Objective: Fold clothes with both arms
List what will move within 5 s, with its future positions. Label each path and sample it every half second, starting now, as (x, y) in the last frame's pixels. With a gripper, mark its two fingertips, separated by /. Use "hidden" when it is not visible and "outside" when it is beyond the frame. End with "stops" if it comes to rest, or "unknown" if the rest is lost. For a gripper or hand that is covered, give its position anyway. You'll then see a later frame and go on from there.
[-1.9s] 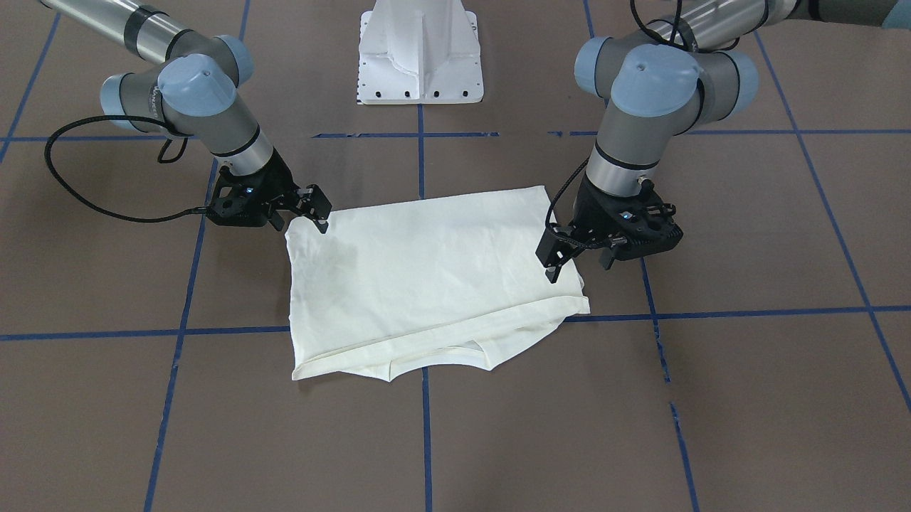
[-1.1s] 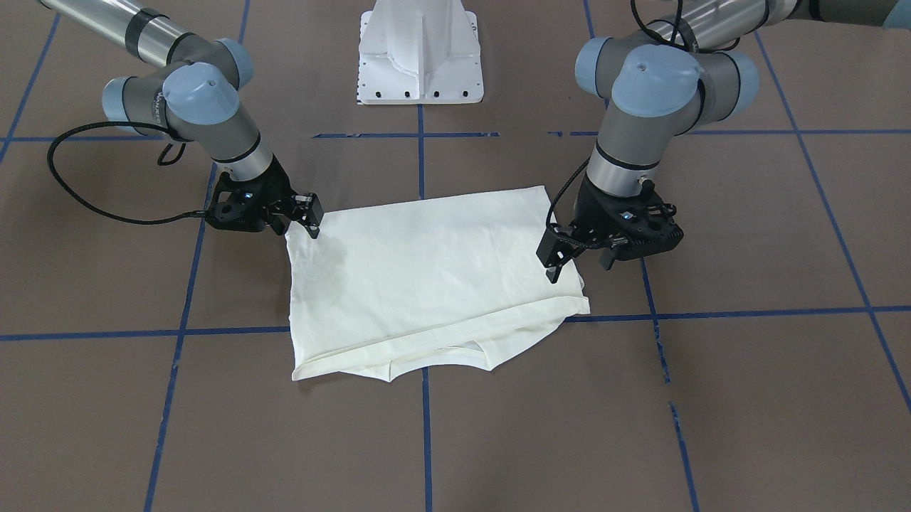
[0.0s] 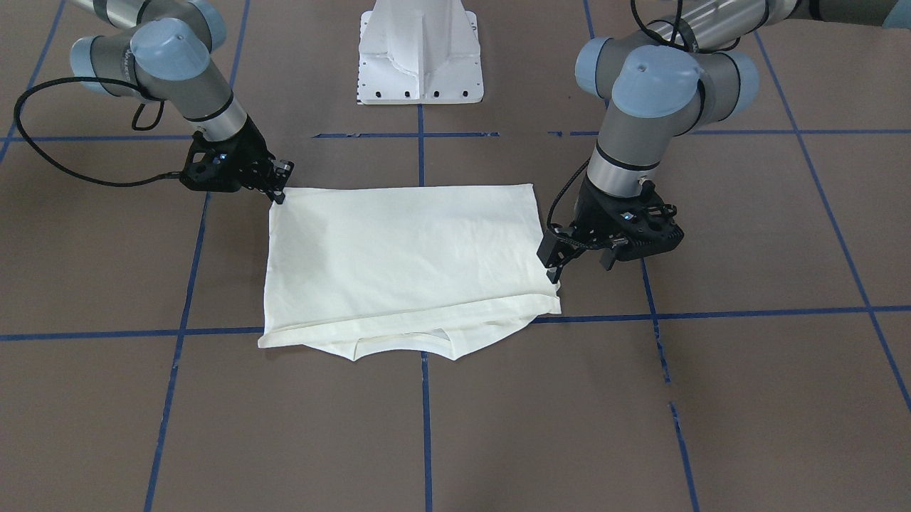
white shirt: (406, 269) (373, 232) (350, 206) (346, 199) (346, 199) (346, 199) (346, 199) (346, 199) (353, 204) (372, 218) (392, 231)
robot's left gripper: (602, 270)/(553, 281) (602, 270)/(553, 281) (602, 270)/(553, 282) (567, 247)/(521, 259) (505, 179)/(469, 192) (492, 161)/(463, 174) (493, 166)/(467, 178) (490, 172)/(472, 181) (486, 177)/(477, 181) (493, 196)/(492, 197) (528, 262)/(527, 263)
robot's right gripper: (282, 205)/(281, 204) (267, 143)/(266, 143) (277, 98)/(275, 98) (303, 105)/(273, 106) (323, 119)/(281, 123) stops

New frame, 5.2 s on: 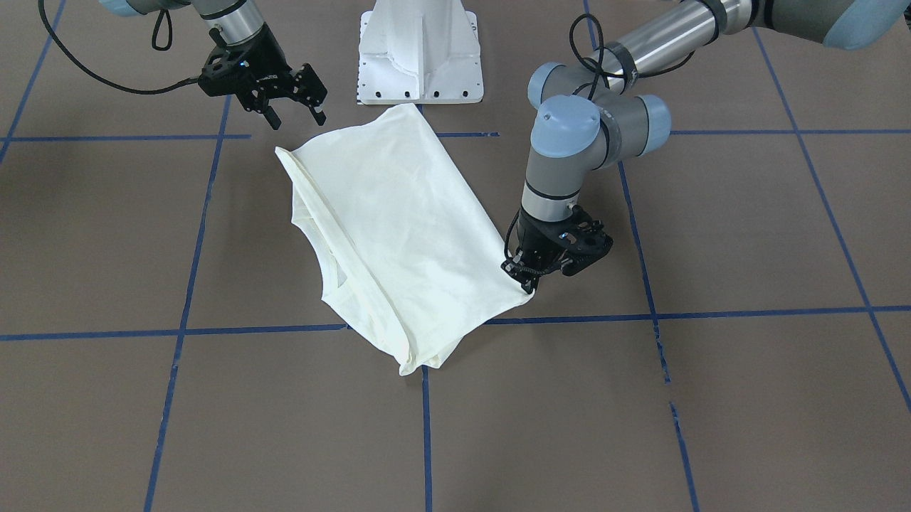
white shirt: (399, 236) (410, 257) (422, 278) (430, 293) stops
robot's left gripper: (528, 290)/(527, 290) (523, 349)/(522, 350) (521, 394)/(520, 394) (543, 409)/(520, 417) (572, 366)/(521, 377) (587, 290)/(534, 297) (584, 273)/(530, 278) (582, 271)/(529, 276) (581, 271)/(528, 275) (578, 268)/(525, 272) (576, 266)/(522, 270)
robot's right gripper: (323, 125)/(281, 129) (321, 127)/(280, 130) (322, 127)/(280, 131) (323, 129)/(281, 132) (332, 152)/(290, 154) (372, 168)/(325, 169) (380, 178)/(333, 180) (374, 175)/(328, 177) (369, 173)/(323, 173) (358, 179)/(311, 179) (332, 193)/(284, 190)

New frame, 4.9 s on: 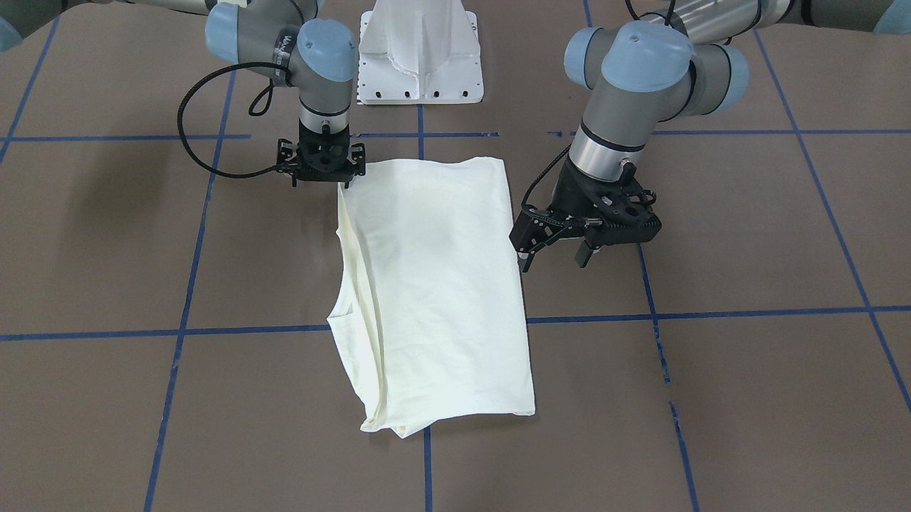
robot's left gripper: (576, 266)/(523, 270) (573, 263)/(520, 266) (540, 216)/(498, 225) (507, 167)/(472, 184) (511, 162)/(481, 180) (511, 164)/(486, 180) (504, 164)/(486, 175) (502, 165)/(486, 174) (496, 171)/(493, 172) (492, 167)/(491, 168) (488, 164)/(487, 165)
robot's right gripper: (335, 190)/(288, 188) (338, 195)/(289, 193) (367, 176)/(316, 179) (376, 168)/(325, 173) (378, 169)/(327, 174) (377, 170)/(326, 175) (376, 170)/(325, 175) (376, 170)/(324, 175) (374, 172)/(323, 176) (374, 171)/(323, 174) (384, 166)/(339, 158)

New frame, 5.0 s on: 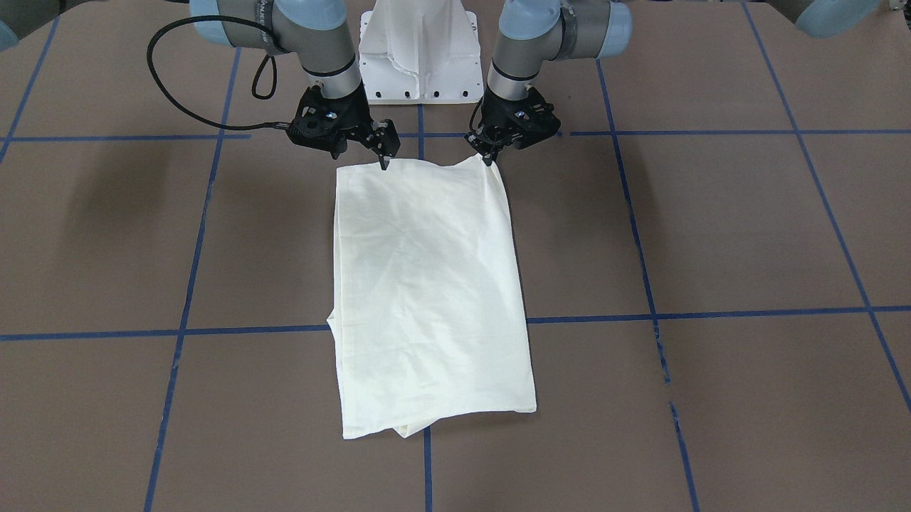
white shirt: (430, 293) (430, 293) (430, 293) (430, 293) (430, 293) (430, 293) (430, 286) (430, 259) (430, 232) (432, 225) (435, 234)
robot's left gripper: (488, 164)/(487, 165) (487, 164)/(486, 165) (486, 164)/(485, 165) (485, 164)/(484, 164) (485, 164)/(484, 165) (486, 165)/(485, 166) (486, 166)/(485, 166) (483, 150)/(482, 150) (478, 101)/(477, 102) (479, 86)/(478, 87) (490, 124)/(489, 124)
robot's right gripper: (385, 167)/(339, 158) (387, 175)/(345, 163) (388, 176)/(348, 163) (388, 176)/(349, 164) (381, 176)/(357, 169) (376, 177)/(363, 173) (375, 175)/(372, 175) (379, 164)/(376, 164) (374, 116)/(372, 116) (375, 117)/(373, 116) (382, 161)/(379, 161)

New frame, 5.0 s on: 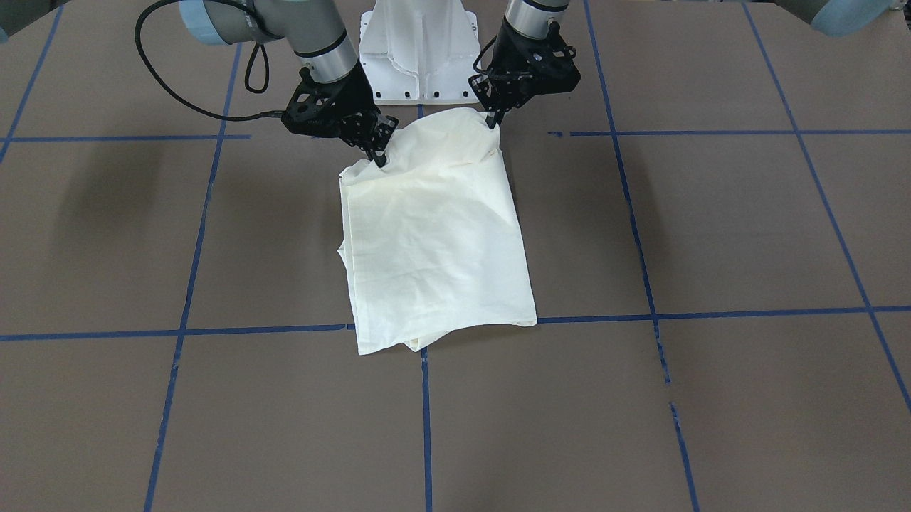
white shirt: (436, 235) (441, 261) (442, 272) (443, 282) stops
robot's left gripper: (492, 129)/(491, 129) (514, 189)/(512, 189) (518, 244)/(516, 244) (523, 284)/(521, 284) (545, 315)/(519, 323) (561, 299)/(512, 300) (528, 271)/(482, 264) (523, 278)/(480, 269) (504, 266)/(462, 253) (497, 242)/(458, 227) (499, 228)/(460, 212)
robot's right gripper: (382, 166)/(380, 165) (388, 227)/(386, 226) (396, 276)/(394, 276) (394, 311)/(392, 310) (398, 331)/(368, 319) (399, 330)/(353, 314) (386, 323)/(340, 308) (382, 319)/(335, 304) (375, 317)/(327, 302) (369, 319)/(321, 304) (361, 324)/(313, 308)

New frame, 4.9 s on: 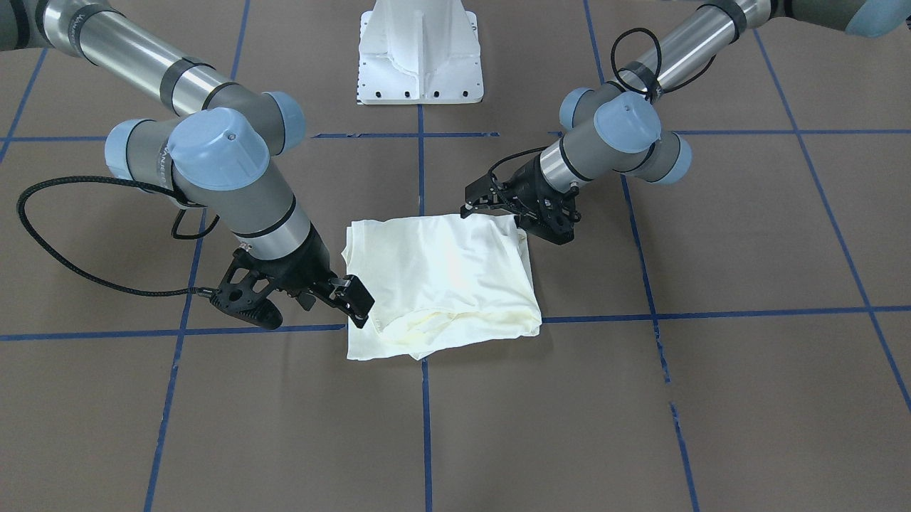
white shirt: (443, 284) (443, 273) (443, 262) stops
robot's left gripper: (500, 231)/(461, 216) (496, 203)/(459, 185) (482, 182)/(446, 163) (496, 162)/(461, 143) (546, 170)/(510, 152) (653, 209)/(612, 192) (822, 246)/(763, 232) outside outside outside outside
robot's right gripper: (362, 324)/(314, 308) (357, 326)/(309, 310) (351, 326)/(302, 310) (342, 326)/(293, 311) (301, 319)/(250, 307) (203, 298)/(143, 296) (57, 263)/outside outside outside outside outside

